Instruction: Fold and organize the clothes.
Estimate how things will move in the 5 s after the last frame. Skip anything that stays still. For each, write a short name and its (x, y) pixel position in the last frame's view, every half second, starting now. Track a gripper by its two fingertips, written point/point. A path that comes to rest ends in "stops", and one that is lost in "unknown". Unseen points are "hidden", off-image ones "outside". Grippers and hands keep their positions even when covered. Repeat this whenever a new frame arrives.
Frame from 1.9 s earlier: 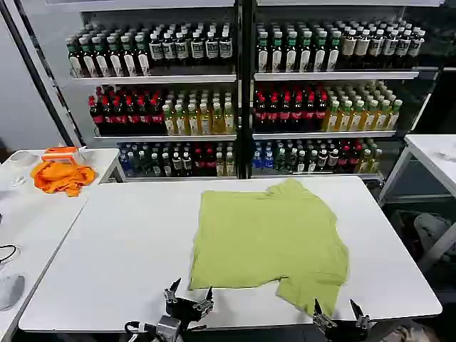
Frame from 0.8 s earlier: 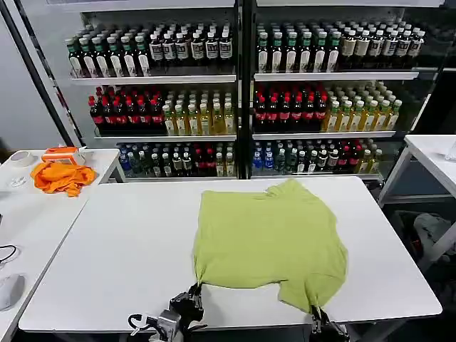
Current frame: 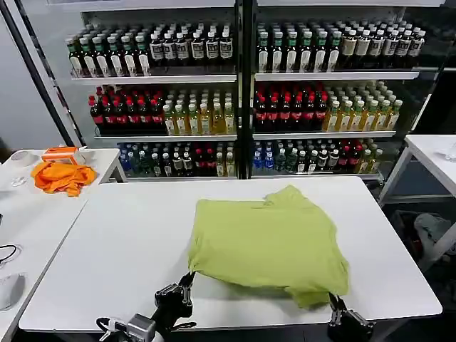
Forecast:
green T-shirt: (269, 245) (268, 241) (267, 237) (266, 235) (266, 235) (266, 235) (266, 236) (265, 244) (263, 255) (261, 263) (261, 263)
robot's left gripper: (194, 272)/(194, 272) (200, 267)/(200, 267) (203, 255)/(203, 255) (191, 245)/(214, 255) (191, 250)/(214, 258) (203, 257)/(204, 258) (202, 260)/(202, 260) (200, 266)/(201, 266) (193, 281)/(194, 282) (177, 285)/(202, 296) (171, 252)/(195, 260)
robot's right gripper: (335, 287)/(335, 287) (334, 264)/(334, 264) (329, 242)/(329, 242) (310, 239)/(334, 234) (323, 249)/(348, 246) (335, 265)/(335, 265) (334, 270)/(334, 270) (335, 275)/(335, 275) (337, 292)/(337, 292) (326, 284)/(352, 280) (319, 244)/(344, 241)

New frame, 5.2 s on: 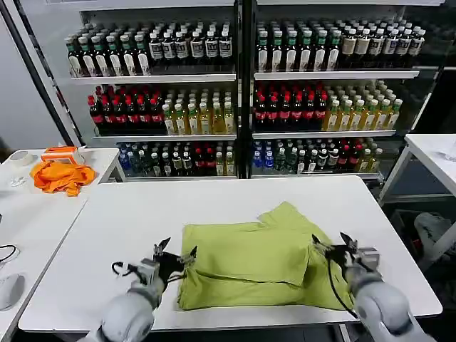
green T-shirt: (261, 263) (261, 263) (261, 263) (261, 263) (263, 262) (264, 265) (263, 271) (261, 275) stops
robot's left gripper: (173, 239)/(196, 246) (180, 220)/(201, 225) (189, 224)/(190, 224) (192, 229)/(193, 229) (190, 222)/(191, 222) (190, 228)/(191, 228) (190, 244)/(190, 244) (188, 251)/(189, 252) (178, 247)/(201, 254) (181, 252)/(205, 256) (191, 261)/(199, 261)
robot's right gripper: (311, 231)/(334, 229) (288, 213)/(308, 211) (289, 212)/(289, 212) (289, 212)/(289, 212) (295, 204)/(295, 204) (306, 211)/(306, 211) (316, 230)/(316, 230) (317, 252)/(318, 252) (304, 259)/(328, 257) (311, 263)/(337, 261) (312, 265)/(338, 264)

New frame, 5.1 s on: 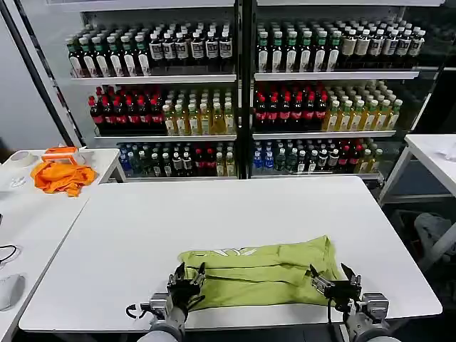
green T-shirt: (261, 275) (261, 275) (222, 268) (199, 263) (206, 264) (216, 266) stops
robot's left gripper: (193, 264)/(196, 264) (193, 267)/(195, 267) (163, 252)/(164, 252) (129, 225)/(130, 224) (185, 228)/(185, 228) (216, 238)/(232, 229) (218, 240)/(235, 231) (177, 248)/(197, 241) (186, 257)/(203, 249) (197, 250)/(198, 250) (194, 247)/(195, 246)
robot's right gripper: (312, 265)/(338, 264) (314, 266)/(340, 265) (315, 263)/(342, 262) (314, 263)/(341, 262) (315, 264)/(341, 264) (314, 264)/(340, 264) (314, 265)/(341, 265) (315, 265)/(342, 265) (321, 265)/(348, 266) stops

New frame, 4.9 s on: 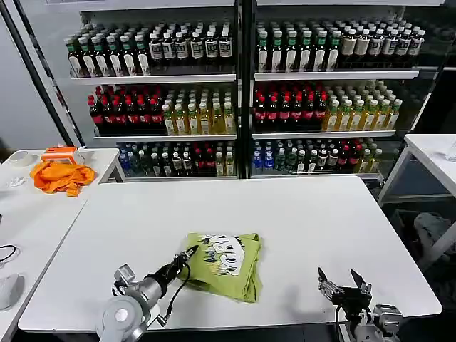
green T-shirt: (222, 265) (205, 260) (125, 236) (125, 246) (166, 244) (185, 247) (185, 247) (185, 247) (185, 247) (187, 245) (209, 237)
robot's left gripper: (195, 247)/(195, 247) (185, 240)/(186, 240) (106, 201)/(106, 201) (130, 216)/(131, 216) (190, 227)/(192, 228) (213, 219)/(237, 230) (170, 213)/(196, 215) (139, 224)/(165, 222) (132, 229)/(158, 226) (132, 232)/(158, 229) (136, 233)/(162, 230)
robot's right gripper: (321, 268)/(348, 269) (321, 267)/(349, 268) (317, 261)/(344, 263) (320, 261)/(347, 263) (325, 260)/(352, 262) (316, 255)/(343, 256) (265, 238)/(288, 240) (219, 226)/(240, 229) (218, 223)/(218, 223) (224, 221)/(224, 221) (238, 216)/(238, 216)

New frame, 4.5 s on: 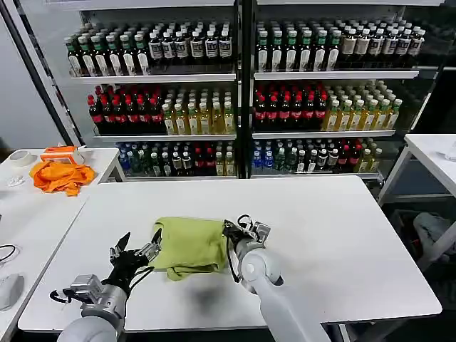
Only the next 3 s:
green T-shirt: (187, 245) (209, 237) (230, 230) (243, 225) stops
robot's left gripper: (132, 232)/(158, 229) (136, 233)/(162, 230) (146, 236)/(171, 234) (147, 234)/(173, 234) (151, 232)/(178, 233) (151, 234)/(179, 238) (152, 238)/(179, 242)
robot's right gripper: (224, 221)/(224, 221) (238, 216)/(238, 216) (264, 207)/(283, 207) (286, 200)/(307, 197) (310, 225)/(335, 223) (317, 247)/(345, 245) (318, 246)/(347, 243)

